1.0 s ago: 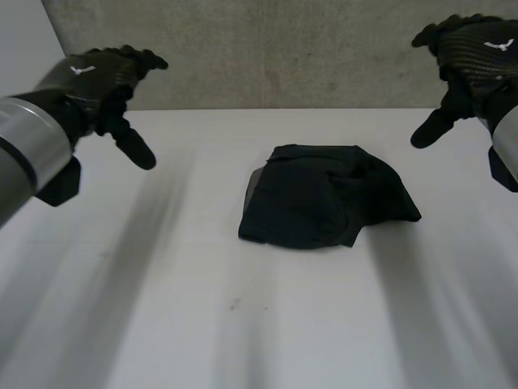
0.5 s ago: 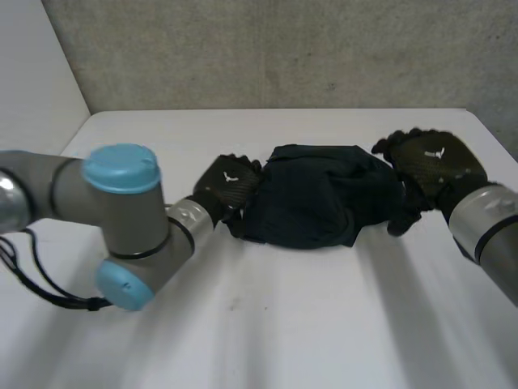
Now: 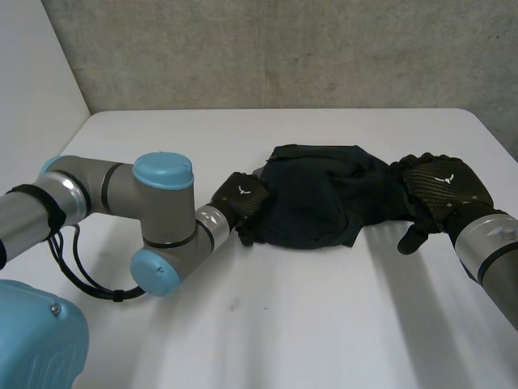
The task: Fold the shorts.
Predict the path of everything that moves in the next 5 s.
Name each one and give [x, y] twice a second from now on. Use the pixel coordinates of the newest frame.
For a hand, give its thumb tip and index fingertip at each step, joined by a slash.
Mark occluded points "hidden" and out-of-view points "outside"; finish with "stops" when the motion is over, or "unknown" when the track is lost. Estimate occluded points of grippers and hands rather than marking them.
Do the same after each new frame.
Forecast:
dark navy shorts: [322, 195] [322, 194] [196, 176] [221, 224] [233, 244] [233, 244] [231, 244] [228, 244] [227, 245] [225, 185] [223, 125]
left gloved robot hand: [247, 242]/[267, 188] [257, 219]/[268, 193] [81, 76]/[81, 58] [270, 180]/[278, 156] [300, 248]/[321, 203] [163, 323]/[182, 251] [156, 336]/[176, 277] [159, 316]/[176, 271] [157, 343]/[175, 300] outside outside
right gloved robot hand: [403, 250]/[386, 172] [401, 255]/[386, 176] [398, 256]/[381, 178] [403, 258]/[388, 180] [400, 266]/[379, 190] [370, 297]/[338, 230] [353, 280]/[329, 241] [345, 264]/[325, 222] [342, 274]/[322, 233] outside outside

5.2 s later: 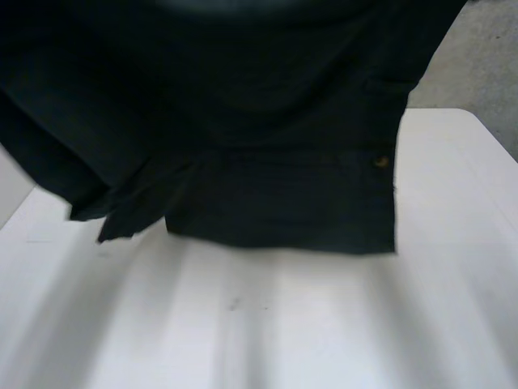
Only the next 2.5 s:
dark navy shorts: [223, 101] [249, 178] [274, 208] stops
left gloved robot hand: outside outside [191, 102]/[194, 24] [197, 177]/[205, 113] [203, 251]/[215, 202] [206, 296]/[222, 255]
right gloved robot hand: outside [410, 72]/[393, 38] [353, 134]/[343, 62] [364, 173]/[350, 116] [375, 212]/[357, 171] [381, 235]/[362, 204]

